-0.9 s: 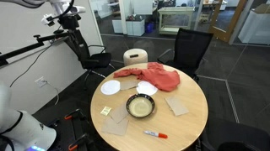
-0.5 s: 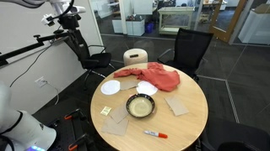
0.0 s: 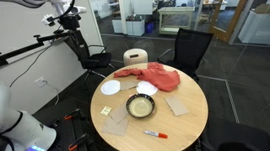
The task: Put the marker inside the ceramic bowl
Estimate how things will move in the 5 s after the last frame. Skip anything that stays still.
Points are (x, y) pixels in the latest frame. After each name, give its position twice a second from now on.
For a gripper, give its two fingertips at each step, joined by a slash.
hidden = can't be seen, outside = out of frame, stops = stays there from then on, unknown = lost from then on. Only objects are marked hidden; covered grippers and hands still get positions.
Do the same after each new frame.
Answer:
gripper: (84, 52)/(79, 50) (92, 63)/(89, 57) (110, 76)/(111, 68) (119, 88)/(122, 79) (119, 89)/(123, 80) (129, 102)/(134, 90) (138, 117)/(145, 104) (143, 125)/(150, 113) (144, 130)/(151, 118) (148, 130)/(155, 118) (153, 132)/(160, 120)

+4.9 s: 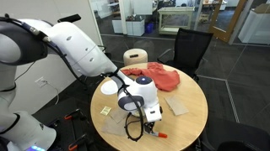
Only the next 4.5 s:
marker with red cap: (156, 134) (156, 134) (156, 134) (156, 134) (156, 131) (153, 119) (150, 106) (146, 105) (143, 106) (140, 107)
gripper: (152, 132)/(159, 120) (157, 134)/(163, 122) (158, 137)/(164, 126) (162, 137)/(165, 132) (165, 135)/(167, 132) (168, 122)/(170, 119) (158, 109)/(160, 106) (149, 105)/(150, 102) (147, 106)/(148, 103) (144, 108)/(148, 100)

